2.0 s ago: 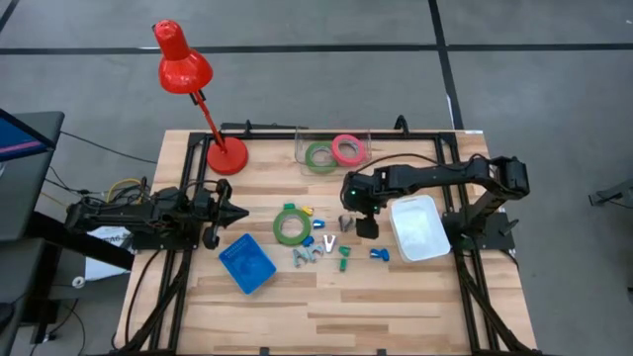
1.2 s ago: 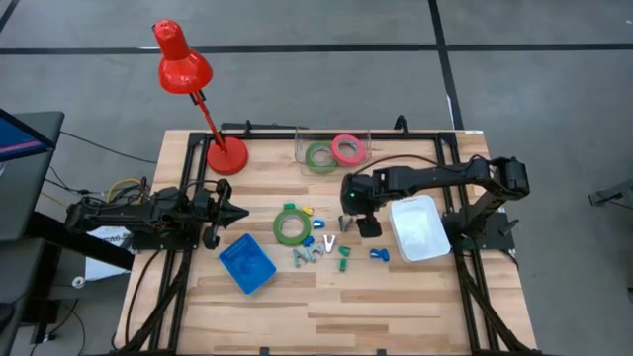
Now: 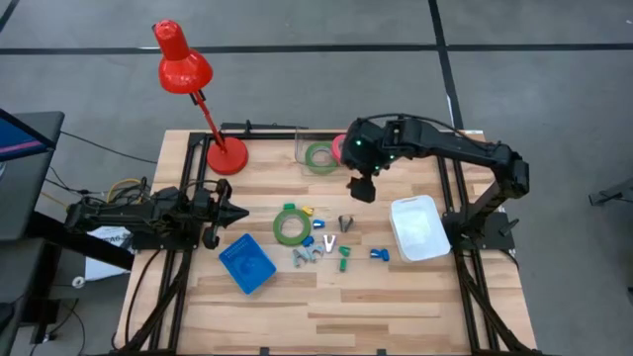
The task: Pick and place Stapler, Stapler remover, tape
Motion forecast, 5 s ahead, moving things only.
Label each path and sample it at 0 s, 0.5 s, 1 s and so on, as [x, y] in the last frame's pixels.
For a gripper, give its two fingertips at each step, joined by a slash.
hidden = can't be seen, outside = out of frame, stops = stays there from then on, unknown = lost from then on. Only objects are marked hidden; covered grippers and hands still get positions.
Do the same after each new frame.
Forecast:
robot's right gripper: [347, 187]/[350, 170] [345, 185]/[347, 168] [344, 185]/[346, 168] [344, 185]/[346, 168] [343, 191]/[345, 176] [343, 191]/[345, 176] [339, 190]/[341, 174] [340, 193]/[341, 178] [344, 194]/[344, 178] [349, 205]/[347, 189] [362, 222]/[352, 208]

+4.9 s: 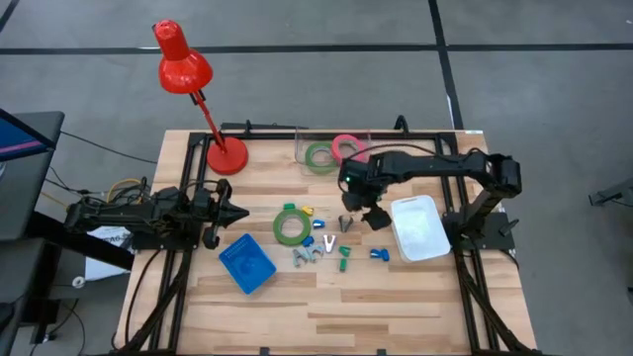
robot's right gripper: [361, 220]/[353, 205] [354, 229]/[342, 216] [354, 225]/[346, 217] [353, 223]/[348, 218] [354, 228]/[349, 223] [353, 227]/[350, 224] [352, 226]/[352, 226] [352, 224]/[352, 224] [352, 220]/[352, 220] [342, 218]/[342, 218] [344, 220]/[344, 220]

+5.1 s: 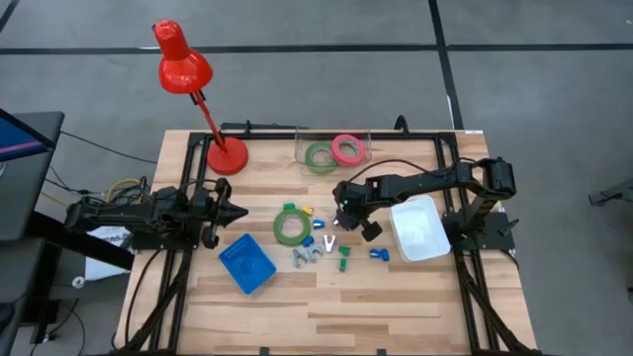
dark staple remover: [338, 219] [339, 219] [340, 218] [340, 218] [342, 216] [352, 210] [376, 210] [400, 210] [412, 212] [413, 217] [412, 220]
robot's right gripper: [344, 220]/[344, 220] [349, 222]/[345, 216] [350, 222]/[347, 217] [349, 219]/[348, 218] [349, 218]/[349, 218] [359, 211]/[359, 211] [383, 209]/[383, 209] [412, 207]/[412, 207] [420, 210]/[420, 210] [420, 212]/[417, 206] [406, 209]/[401, 198]

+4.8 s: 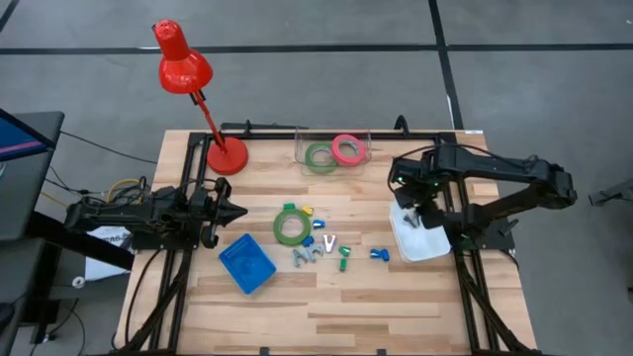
robot's right gripper: [415, 211]/[411, 202] [387, 204]/[381, 194] [359, 209]/[353, 200] [345, 221]/[338, 212] [335, 229]/[328, 220] [326, 232]/[319, 223] [325, 236]/[319, 227] [320, 226]/[314, 216] [315, 228]/[310, 218] [322, 228]/[317, 218] [329, 234]/[324, 224]

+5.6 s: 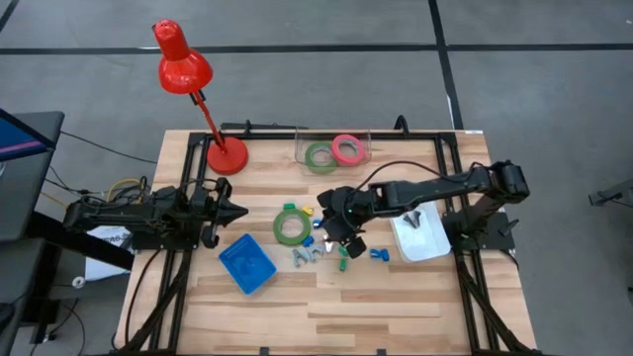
pale pink staple remover: [329, 243] [329, 243] [329, 243] [329, 243] [329, 243] [329, 243] [329, 243] [329, 243] [329, 240] [345, 231] hidden
robot's right gripper: [323, 241]/[317, 230] [314, 242]/[307, 231] [319, 237]/[313, 225] [328, 228]/[322, 217] [340, 237]/[334, 230] [340, 242]/[334, 238] [338, 243]/[333, 239] [337, 242]/[335, 240] [337, 239]/[337, 239] [345, 230]/[345, 230] [371, 218]/[371, 218]

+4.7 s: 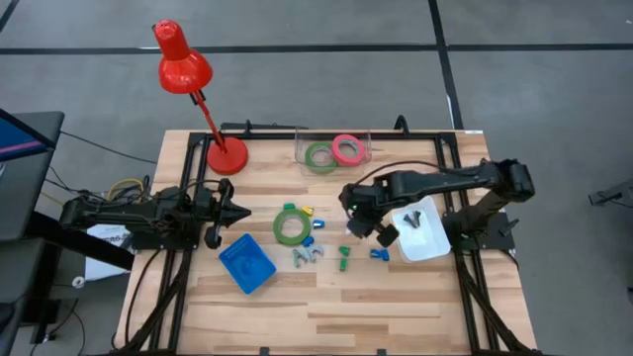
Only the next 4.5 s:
pale pink staple remover: [351, 227] hidden hidden [403, 218] [403, 219] [403, 220] hidden [403, 220] stops
robot's right gripper: [356, 226]/[356, 226] [381, 213]/[381, 213] [403, 206]/[403, 206] [412, 210]/[412, 210] [411, 212]/[409, 209] [394, 212]/[390, 206] [385, 230]/[379, 215] [373, 237]/[366, 222] [343, 239]/[339, 225] [331, 248]/[330, 237]

